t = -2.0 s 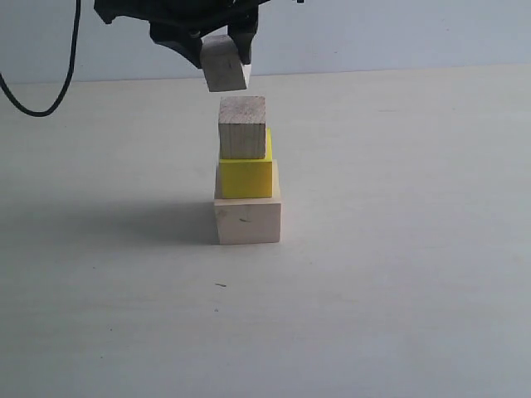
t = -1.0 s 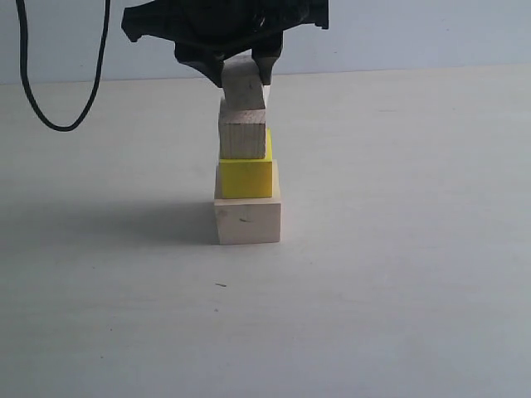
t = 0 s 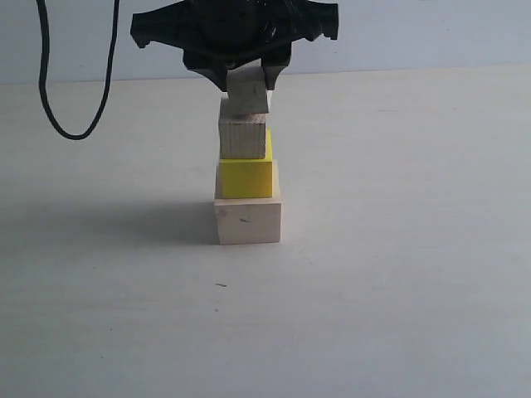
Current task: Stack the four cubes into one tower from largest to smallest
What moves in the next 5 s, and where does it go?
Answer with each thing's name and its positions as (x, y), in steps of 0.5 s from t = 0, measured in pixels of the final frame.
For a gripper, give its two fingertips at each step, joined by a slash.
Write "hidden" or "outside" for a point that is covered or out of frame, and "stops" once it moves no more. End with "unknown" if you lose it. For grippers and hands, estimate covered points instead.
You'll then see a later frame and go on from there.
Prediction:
smallest pale wooden cube: (249, 88) (249, 88) (249, 88) (249, 88) (247, 88) (243, 87) (239, 87) (239, 88) (237, 88) (238, 94) (238, 94)
robot's left gripper: (226, 85)/(272, 84) (226, 86)/(272, 84) (226, 85)/(272, 84) (226, 86)/(272, 83) (226, 85)/(272, 83) (220, 67)/(267, 64) (216, 84)/(262, 83) (215, 85)/(262, 83) (215, 87)/(261, 85) stops
robot's right gripper: outside outside (406, 1)/(407, 1) (384, 10)/(384, 10) (372, 20)/(373, 20) (373, 20)/(373, 20) (373, 22)/(373, 22) (373, 22)/(373, 22) (372, 26)/(373, 26) stops

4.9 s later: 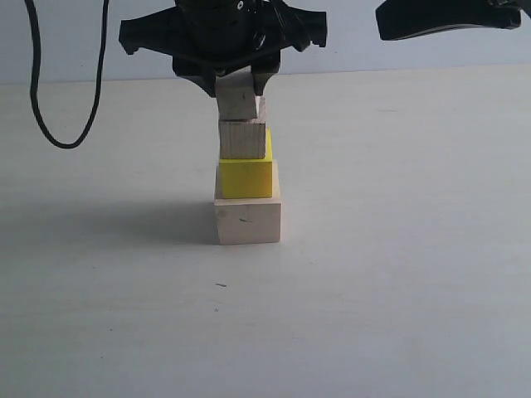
robot's left gripper: (215, 90)/(260, 88) (215, 90)/(260, 88) (208, 90)/(268, 88) (194, 50)/(260, 43) outside outside (21, 126)/(22, 126) (18, 136)/(19, 137) (18, 136)/(18, 136) outside outside
robot's right gripper: (372, 28)/(373, 28) (372, 28)/(373, 28) (372, 28)/(373, 28) (372, 28)/(373, 28) (374, 24)/(374, 24) outside outside outside stops

